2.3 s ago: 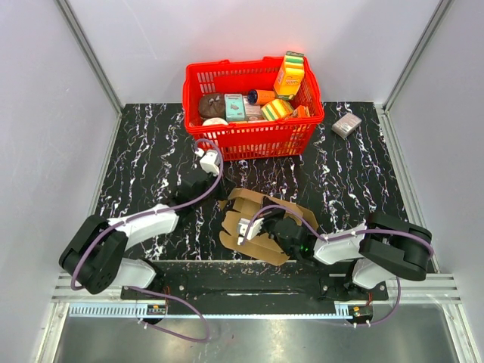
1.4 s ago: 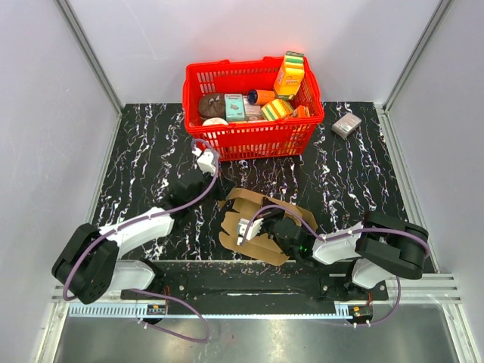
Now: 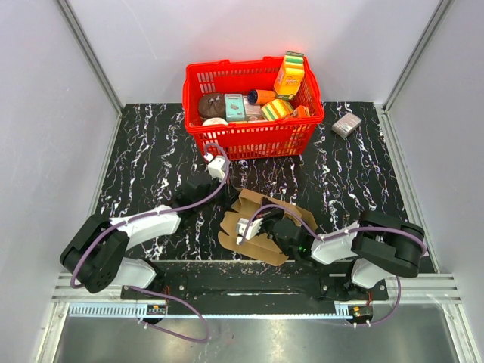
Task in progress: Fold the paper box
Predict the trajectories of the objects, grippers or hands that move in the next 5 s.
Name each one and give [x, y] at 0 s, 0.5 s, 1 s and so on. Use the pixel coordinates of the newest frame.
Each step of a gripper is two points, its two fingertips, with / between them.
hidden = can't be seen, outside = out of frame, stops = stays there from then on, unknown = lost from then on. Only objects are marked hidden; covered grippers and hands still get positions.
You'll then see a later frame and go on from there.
left gripper: [240, 192]/[230, 209] [221, 189]/[214, 198] [208, 184]/[202, 191] [213, 185]/[204, 197] [216, 195]/[206, 206] [225, 201]/[213, 213] [229, 207]/[219, 218] [231, 208]/[223, 220] [233, 198]/[224, 219] [220, 201]/[211, 211] [218, 189]/[211, 200]

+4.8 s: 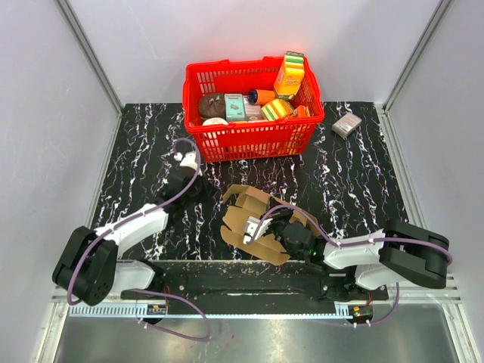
brown cardboard box: [265, 224] [265, 225] [264, 233] [262, 239] [260, 242] [259, 241] [260, 242] [260, 244] [261, 241] [262, 238] [264, 236]
left gripper: [217, 189]/[209, 201] [220, 189]/[214, 197] [222, 187]/[216, 194] [227, 188]/[220, 195] [230, 190]/[222, 198] [229, 195]/[222, 205] [231, 199]/[224, 209] [233, 203]/[226, 212] [234, 204]/[225, 215] [235, 208]/[223, 218] [236, 209]/[223, 218]
right gripper: [271, 197]/[275, 201] [271, 200]/[276, 203] [271, 207]/[275, 209] [269, 211]/[274, 213] [268, 214]/[273, 215] [268, 213]/[273, 214] [268, 213]/[273, 214] [268, 213]/[273, 214] [268, 210]/[273, 211] [268, 206]/[272, 207] [267, 203]/[271, 205]

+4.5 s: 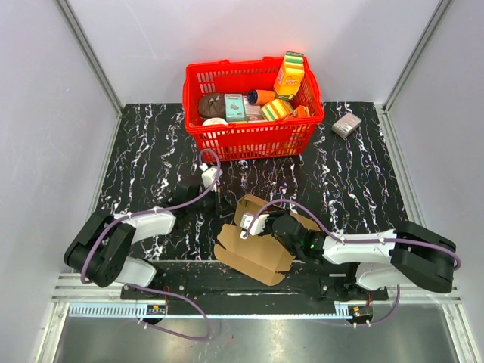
left gripper: [235, 209]/[223, 218] [236, 209]/[223, 218] [237, 209]/[223, 218] [238, 207]/[224, 216] [237, 209]/[222, 218] [237, 206]/[221, 218] [237, 208]/[221, 221] [238, 218]/[225, 237] [237, 219]/[226, 243] [234, 212]/[224, 240] [237, 216]/[225, 240]

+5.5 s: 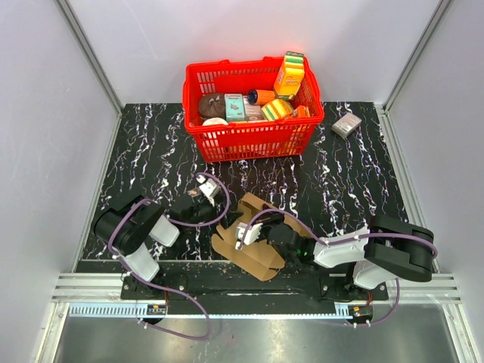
brown cardboard box: [259, 236] [259, 236] [258, 237] [258, 239] [256, 240] [253, 240] [251, 240] [247, 240] [247, 240] [248, 240] [253, 234]
left gripper: [243, 213]/[227, 228] [248, 213]/[231, 226] [250, 215]/[232, 228] [250, 213]/[232, 227] [248, 212]/[231, 225] [247, 211]/[230, 225] [245, 210]/[232, 227] [245, 211]/[233, 228] [245, 211]/[234, 228] [245, 210]/[234, 228] [245, 205]/[235, 223]
right gripper: [264, 204]/[268, 207] [264, 204]/[268, 207] [262, 206]/[267, 209] [262, 209]/[266, 211] [261, 210]/[265, 212] [260, 212]/[264, 214] [258, 212]/[263, 215] [256, 216]/[261, 218] [254, 223]/[259, 223] [257, 225]/[264, 234] [263, 202]/[270, 218]

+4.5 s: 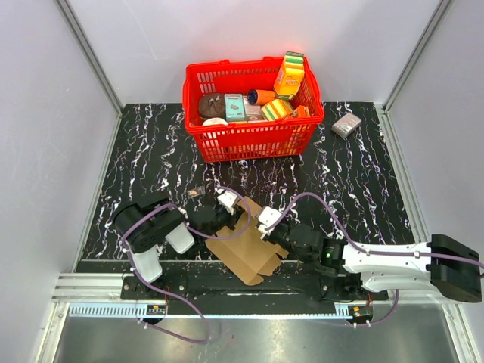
brown cardboard box: [248, 240] [253, 233] [254, 233] [254, 233] [254, 233] [253, 232] [253, 232] [253, 232] [253, 231] [244, 219] [243, 212]
left gripper: [245, 210]/[234, 228] [245, 204]/[235, 222] [246, 205]/[235, 224] [246, 205]/[235, 224] [246, 205]/[235, 225] [246, 206]/[234, 227] [246, 206]/[234, 225] [245, 204]/[237, 222] [244, 203]/[236, 222] [227, 209]/[223, 226] [224, 210]/[223, 227]
right gripper: [257, 225]/[264, 234] [264, 200]/[271, 216] [257, 200]/[266, 219] [254, 203]/[264, 223] [254, 203]/[264, 223] [253, 204]/[264, 224] [253, 204]/[264, 224] [254, 203]/[264, 224] [254, 201]/[264, 220] [274, 195]/[287, 218] [289, 195]/[289, 221]

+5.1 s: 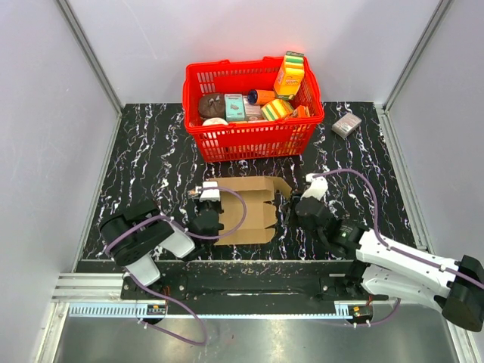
left gripper: [223, 210]/[223, 228] [225, 203]/[224, 223] [227, 197]/[225, 218] [230, 178]/[231, 196] [237, 177]/[237, 191] [238, 179]/[237, 193] [236, 180]/[235, 195] [233, 182]/[233, 196] [234, 184]/[231, 199] stops
right gripper: [293, 195]/[290, 222] [291, 196]/[289, 220] [289, 197]/[289, 219] [283, 183]/[287, 200] [278, 181]/[282, 194] [278, 179]/[279, 194] [277, 178]/[277, 194] stops

